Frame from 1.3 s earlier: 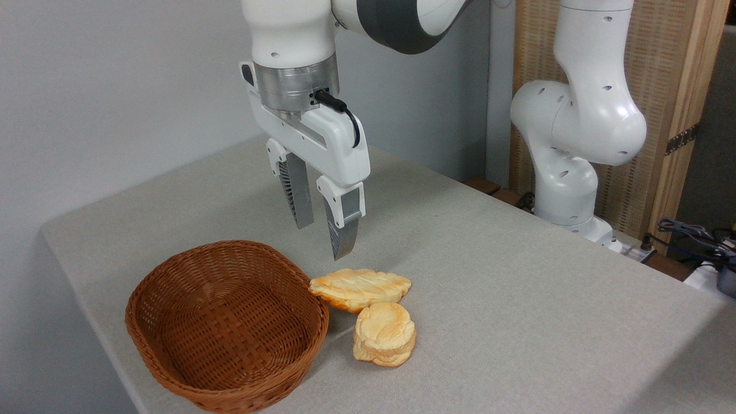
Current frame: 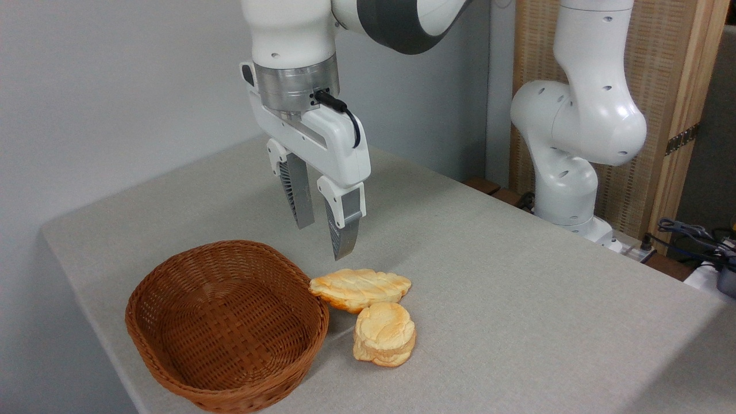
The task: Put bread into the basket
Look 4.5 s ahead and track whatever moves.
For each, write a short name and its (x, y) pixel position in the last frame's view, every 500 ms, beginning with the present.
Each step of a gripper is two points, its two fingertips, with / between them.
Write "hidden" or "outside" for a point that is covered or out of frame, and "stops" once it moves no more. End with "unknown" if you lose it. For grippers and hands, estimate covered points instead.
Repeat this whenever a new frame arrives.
round bread roll: (384, 335) (384, 335) (384, 335) (384, 335) (384, 335) (384, 333) (381, 324) (303, 313) (244, 312) (241, 321)
robot gripper: (305, 227)/(342, 258) (320, 235)/(358, 266) (375, 277)/(392, 312) (384, 293)/(393, 331) (394, 308)/(395, 351) (401, 320)/(395, 362) (396, 314)/(395, 339) (317, 303)/(324, 322) (256, 290)/(275, 317) (253, 281)/(281, 323)

